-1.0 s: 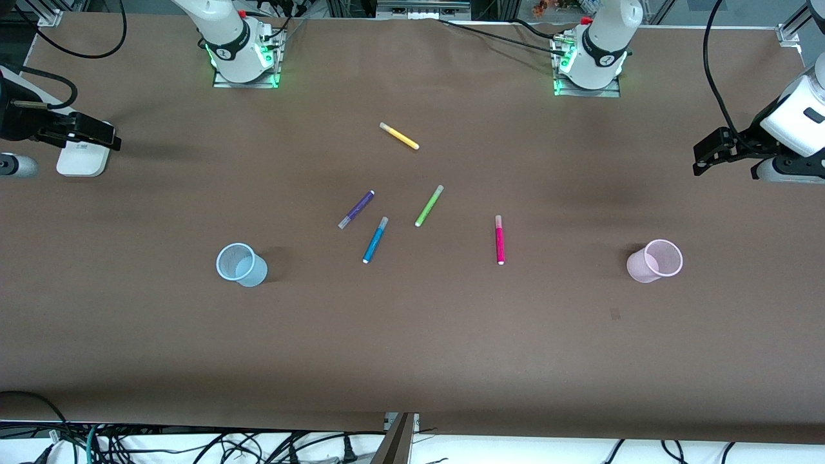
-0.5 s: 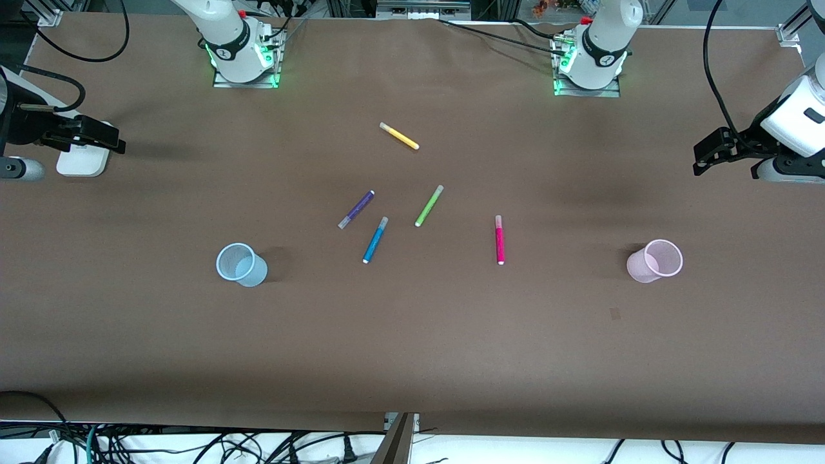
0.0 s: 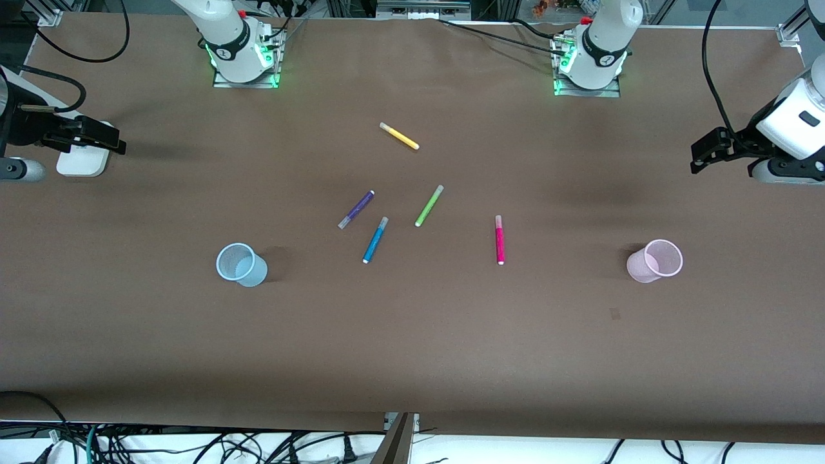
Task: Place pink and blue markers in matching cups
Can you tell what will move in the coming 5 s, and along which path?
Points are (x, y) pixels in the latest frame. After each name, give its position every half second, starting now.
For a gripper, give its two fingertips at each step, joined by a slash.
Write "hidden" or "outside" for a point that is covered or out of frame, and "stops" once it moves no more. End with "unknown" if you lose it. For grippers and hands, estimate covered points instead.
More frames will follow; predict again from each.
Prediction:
pink marker: (499, 240) (499, 240) (499, 240) (499, 240) (499, 240) (499, 240) (499, 240) (505, 239) (518, 237) hidden hidden
robot's left gripper: (694, 169)/(748, 171) (674, 147)/(724, 151) (637, 151)/(683, 157) (582, 187)/(622, 189) (516, 202)/(551, 203) (487, 213)/(519, 219) (498, 222)/(514, 225) (504, 223)/(510, 225) (528, 213)/(534, 214) (582, 209)/(589, 210) (635, 200)/(642, 203)
robot's right gripper: (71, 147)/(121, 149) (101, 154)/(152, 152) (182, 180)/(230, 181) (244, 210)/(287, 213) (304, 224)/(342, 231) (336, 233)/(370, 242) (348, 242)/(380, 250) (359, 246)/(387, 254) (370, 251)/(378, 254) (363, 249)/(385, 255) (368, 246)/(374, 247)

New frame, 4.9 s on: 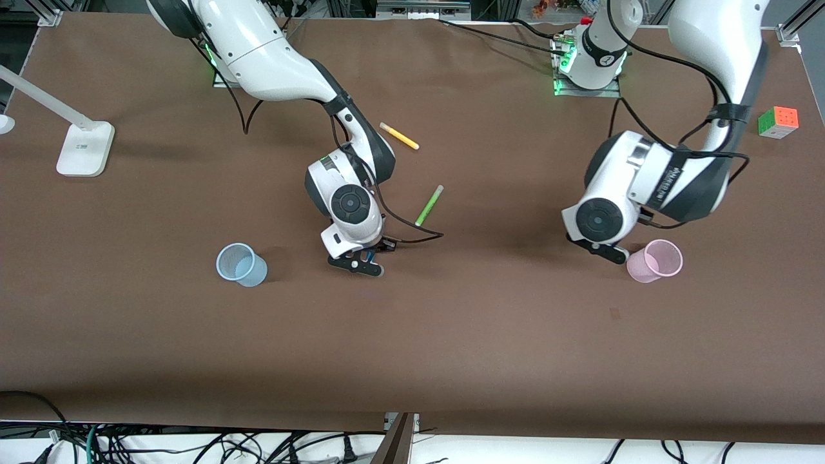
blue marker: (375, 240) (341, 236) (272, 229) (240, 239) (240, 250) (241, 260) stops
robot's left gripper: (620, 201)/(628, 204) (681, 204)/(688, 208) (694, 217)/(700, 222) (687, 221)/(705, 231) (659, 215)/(700, 231) (648, 218)/(695, 227) (677, 206)/(731, 213) (709, 184)/(760, 185) (701, 177)/(753, 178) stops
robot's right gripper: (370, 248)/(376, 249) (334, 245)/(340, 246) (259, 241)/(266, 243) (236, 248)/(240, 251) (244, 247)/(248, 251) (238, 248)/(242, 252) (228, 241)/(242, 259) (157, 207)/(180, 220) (57, 124)/(102, 131) (79, 135)/(125, 139) (84, 146)/(132, 147)

